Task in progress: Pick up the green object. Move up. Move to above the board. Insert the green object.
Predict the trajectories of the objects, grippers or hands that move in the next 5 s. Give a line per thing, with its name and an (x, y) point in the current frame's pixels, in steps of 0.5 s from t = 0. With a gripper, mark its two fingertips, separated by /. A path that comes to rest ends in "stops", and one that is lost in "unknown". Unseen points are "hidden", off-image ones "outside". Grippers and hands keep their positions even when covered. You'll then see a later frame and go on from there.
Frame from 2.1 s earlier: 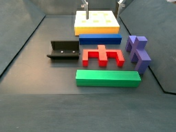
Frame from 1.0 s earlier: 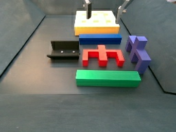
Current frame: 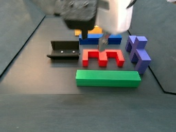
green rectangular bar: (108, 78) (108, 78) (108, 78) (108, 78) (108, 78) (108, 78) (108, 78) (108, 78) (107, 77) (107, 77) (108, 69)
gripper: (84, 38)/(100, 49) (88, 47)/(99, 61) (92, 52)/(99, 68) (97, 56)/(102, 74) (103, 60)/(109, 79) (106, 65)/(112, 83) (109, 66)/(112, 85) (108, 69)/(111, 81) (107, 71)/(109, 79) (107, 70)/(109, 78) (106, 69)/(108, 77)

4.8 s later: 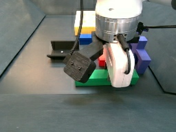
green rectangular bar: (106, 77) (110, 57) (114, 37) (119, 9) hidden hidden hidden hidden hidden hidden hidden
gripper: (107, 70)/(109, 78) (108, 63)/(110, 71) (111, 44)/(114, 52) outside outside outside outside outside outside outside outside

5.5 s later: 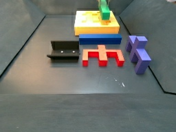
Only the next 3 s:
green rectangular bar: (104, 9) (105, 11) (104, 16) (104, 16) (103, 16) stops
gripper: (99, 5)/(106, 5) (100, 6)/(106, 6) (100, 11)/(106, 11) (100, 11)/(106, 11) (99, 12)/(105, 12) stops

